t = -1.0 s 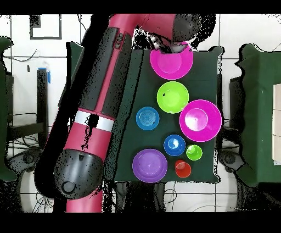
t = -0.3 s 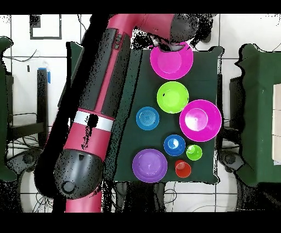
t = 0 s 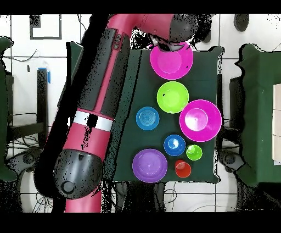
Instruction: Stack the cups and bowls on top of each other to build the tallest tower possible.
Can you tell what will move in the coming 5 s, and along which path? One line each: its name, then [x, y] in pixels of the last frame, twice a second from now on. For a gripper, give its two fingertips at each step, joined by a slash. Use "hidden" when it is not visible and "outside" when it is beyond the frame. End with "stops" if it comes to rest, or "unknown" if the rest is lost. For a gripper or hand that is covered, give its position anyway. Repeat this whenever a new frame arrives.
robot gripper: [158, 47]/[169, 50] [154, 49]/[166, 51] [148, 52]/[159, 55] [149, 54]/[160, 58] [154, 56]/[165, 60] [157, 56]/[168, 59] [156, 55]/[167, 59] [156, 54]/[166, 58] [156, 55]/[167, 58] [156, 55]/[166, 58] [150, 55]/[160, 58]

